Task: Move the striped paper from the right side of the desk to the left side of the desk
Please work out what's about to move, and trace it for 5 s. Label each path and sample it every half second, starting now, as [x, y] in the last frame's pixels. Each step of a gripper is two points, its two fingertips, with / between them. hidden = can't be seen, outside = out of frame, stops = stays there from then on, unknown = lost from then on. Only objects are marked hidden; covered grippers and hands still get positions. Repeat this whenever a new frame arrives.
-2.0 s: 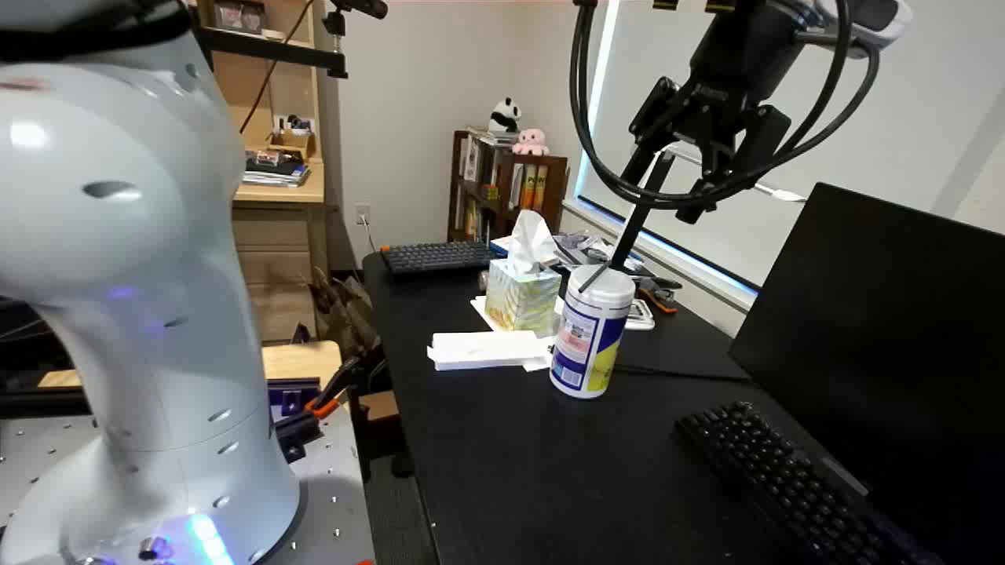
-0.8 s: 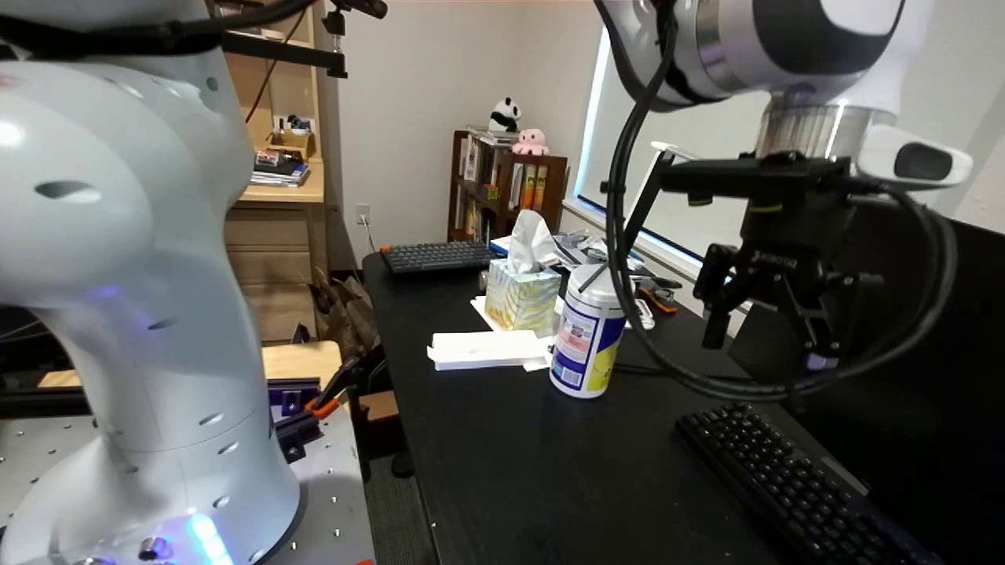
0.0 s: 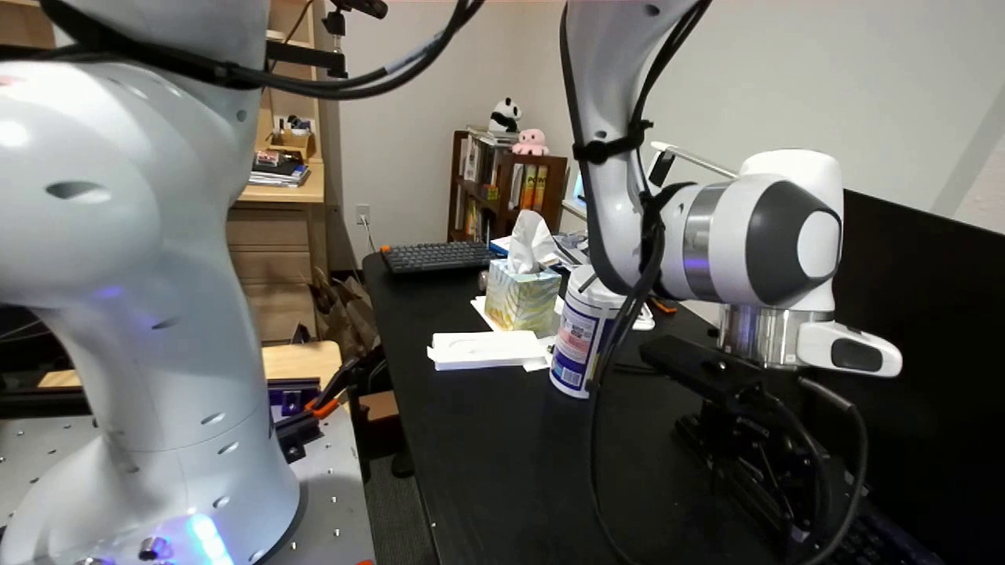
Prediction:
gripper: [790, 558]/[724, 500] outside/[732, 526] outside/[753, 534] outside outside outside outside outside outside outside outside

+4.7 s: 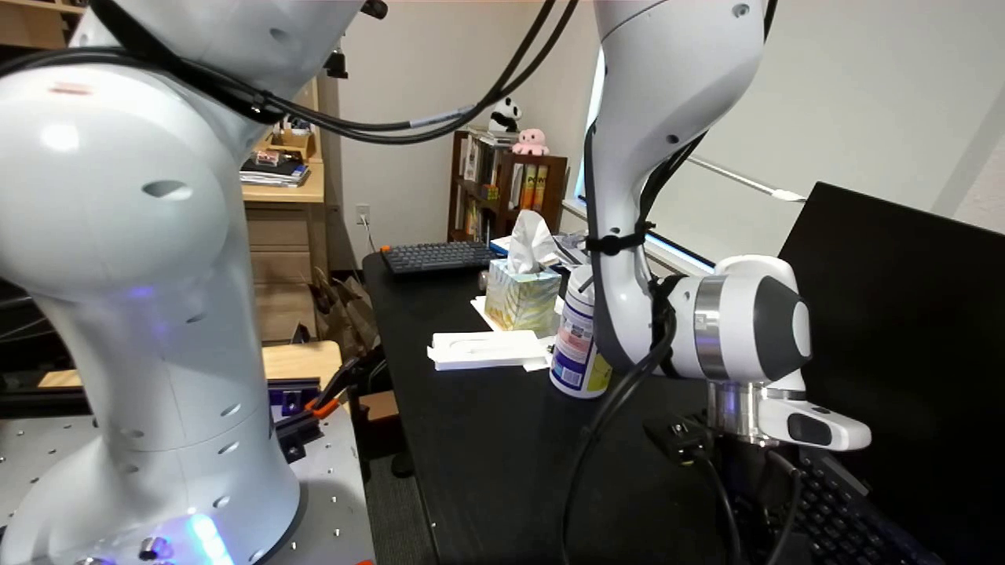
striped paper: hidden hidden hidden hidden [702, 562] [638, 517] [618, 462] [611, 406] [604, 350] [572, 319] [560, 313]
gray pen: [595, 275] [595, 275] [595, 275] [595, 275] hidden hidden hidden hidden [595, 275] [565, 291] [542, 344]
gripper: outside outside outside outside outside [663, 503]/[662, 502] [612, 397]/[611, 397] [634, 387]/[633, 387] [618, 317]/[617, 317] [572, 286]/[572, 286] [573, 284]/[572, 284]

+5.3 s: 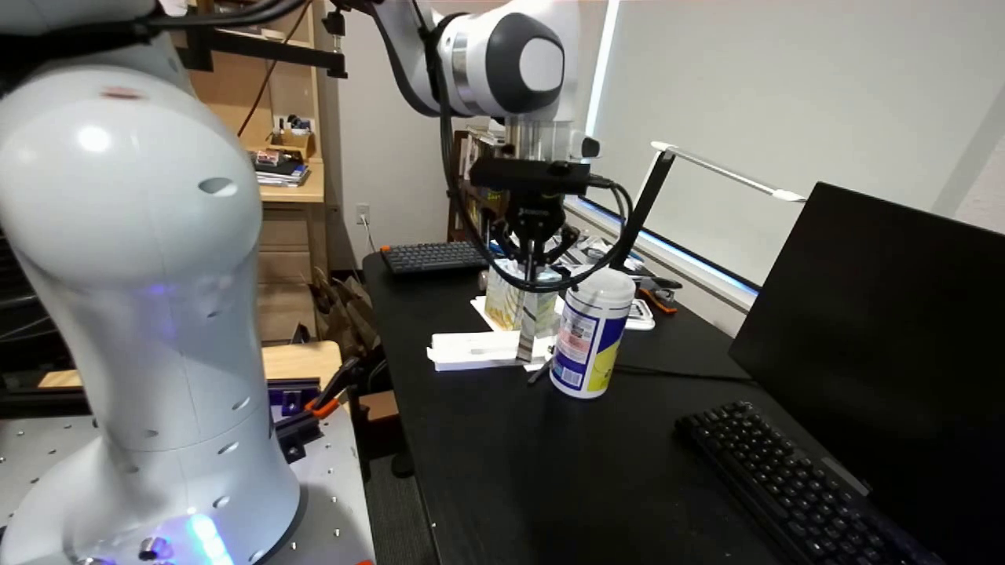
striped paper: [528, 317] [466, 296] [421, 292] [435, 314] [449, 336] [451, 316] [462, 319] [473, 324] [484, 329] [494, 336] [503, 344]
gripper: [533, 288]/[532, 288] [467, 272]/[467, 272] [431, 272]/[431, 271] [457, 307]/[456, 306] [466, 317]/[466, 317] [470, 298]/[469, 298] [480, 304]/[477, 301] [505, 318]/[483, 302] [542, 328]/[499, 309] [549, 335]/[502, 323] [576, 347]/[525, 348]

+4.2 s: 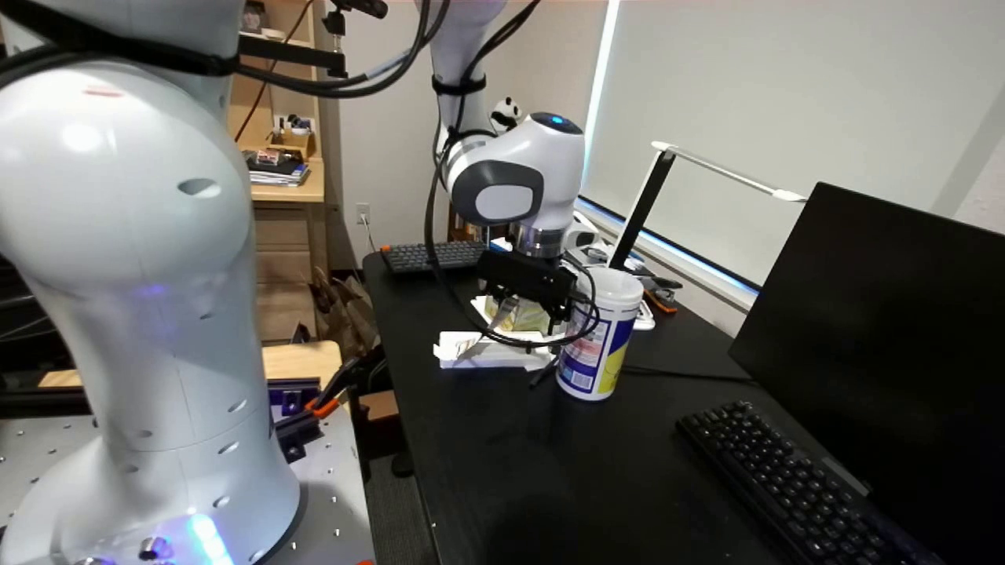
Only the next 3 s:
striped paper: [488, 331] [497, 339] [507, 347] [515, 355] stops
gripper: [547, 331]/[502, 315] [553, 333]/[505, 325] [583, 352]/[533, 359] [560, 344]/[513, 354] [554, 340]/[503, 346] [558, 310]/[506, 318] [549, 286]/[497, 294]

